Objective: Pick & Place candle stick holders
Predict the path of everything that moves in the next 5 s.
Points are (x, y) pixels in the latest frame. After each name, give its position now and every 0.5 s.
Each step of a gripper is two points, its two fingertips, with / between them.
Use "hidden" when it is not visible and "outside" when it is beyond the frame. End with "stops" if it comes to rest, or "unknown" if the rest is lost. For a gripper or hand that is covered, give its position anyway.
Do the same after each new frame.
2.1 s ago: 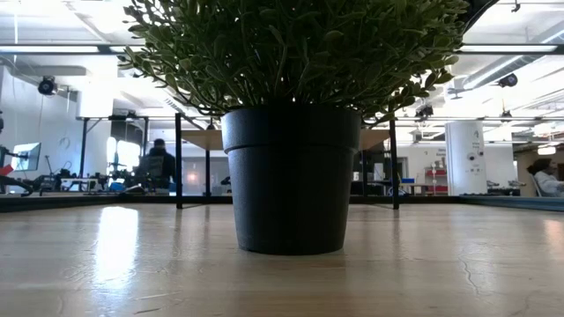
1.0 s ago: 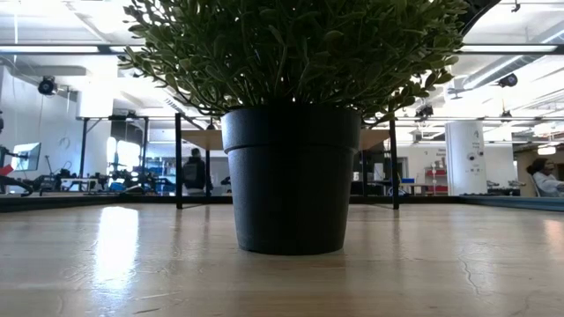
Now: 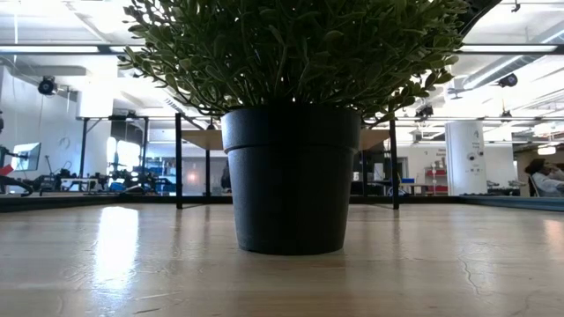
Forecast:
left gripper: outside outside outside outside (157, 4)/(157, 8) (152, 30)/(152, 34) (148, 60)/(147, 64) (148, 69)/(147, 73) (147, 78)/(146, 82) stops
right gripper: outside outside outside outside (447, 4)/(447, 9) (446, 13)/(446, 17) (445, 33)/(445, 37) (443, 62)/(443, 66) (441, 91)/(441, 94) (441, 102)/(441, 106) (441, 102)/(441, 106)

